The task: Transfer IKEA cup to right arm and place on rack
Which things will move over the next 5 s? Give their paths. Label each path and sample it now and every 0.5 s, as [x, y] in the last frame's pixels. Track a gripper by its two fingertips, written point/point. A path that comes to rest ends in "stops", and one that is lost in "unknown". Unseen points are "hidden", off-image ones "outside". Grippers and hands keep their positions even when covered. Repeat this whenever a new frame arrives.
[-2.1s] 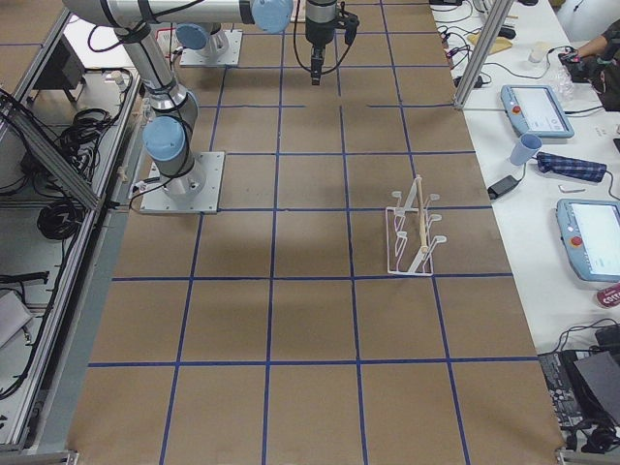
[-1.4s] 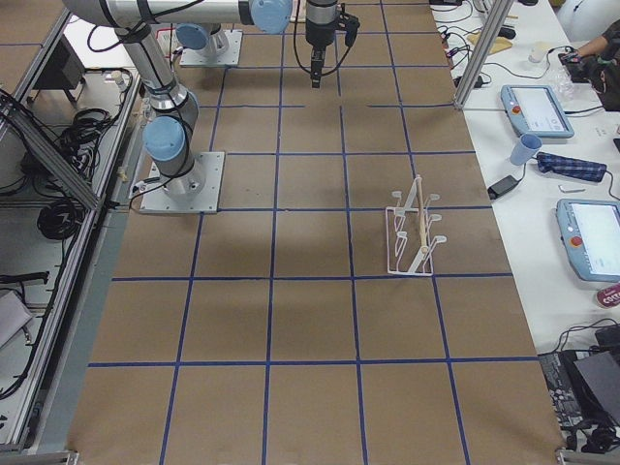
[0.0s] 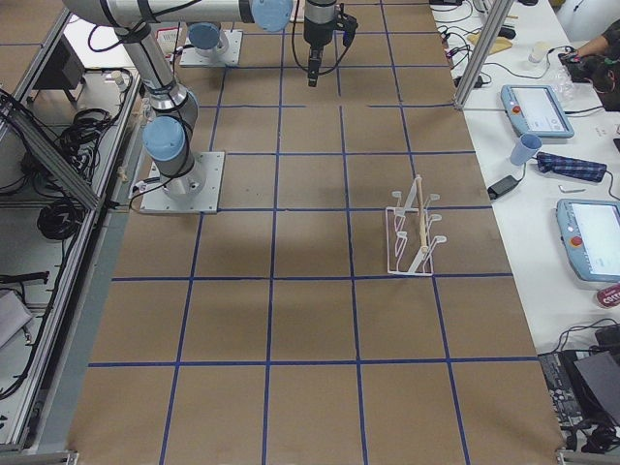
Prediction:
robot's right gripper: [316, 66]/[312, 85] [317, 65]/[313, 85] [317, 63]/[313, 84] [315, 55]/[311, 76] [316, 27]/[312, 54] outside/[320, 26] outside/[327, 16] outside/[331, 14] outside/[331, 8] outside/[333, 4] outside/[336, 3]

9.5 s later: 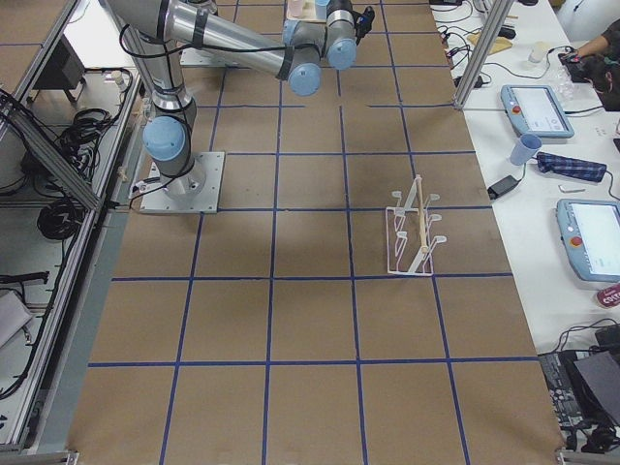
pale grey IKEA cup: hidden hidden hidden hidden hidden hidden hidden hidden [351, 135] [376, 154] [390, 173]
robot's right gripper: outside outside outside outside outside/[352, 1] [365, 12]/[355, 32] [355, 49]/[347, 68] [343, 91]/[339, 108] [351, 118]/[353, 134] [376, 139]/[381, 154] [391, 160]/[397, 177]

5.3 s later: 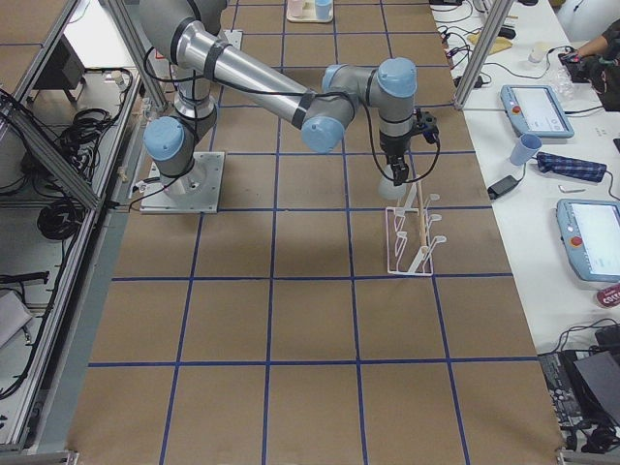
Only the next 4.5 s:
pale grey IKEA cup: [392, 184] [393, 189] [394, 194] [393, 200] stops
robot's right gripper: [392, 167]/[398, 184] [392, 174]/[398, 190] [392, 180]/[399, 197] [391, 189]/[397, 207] [391, 187]/[397, 208] [389, 171]/[397, 197] [366, 119]/[371, 144] [340, 73]/[344, 95] [310, 63]/[309, 84] [295, 66]/[293, 86]

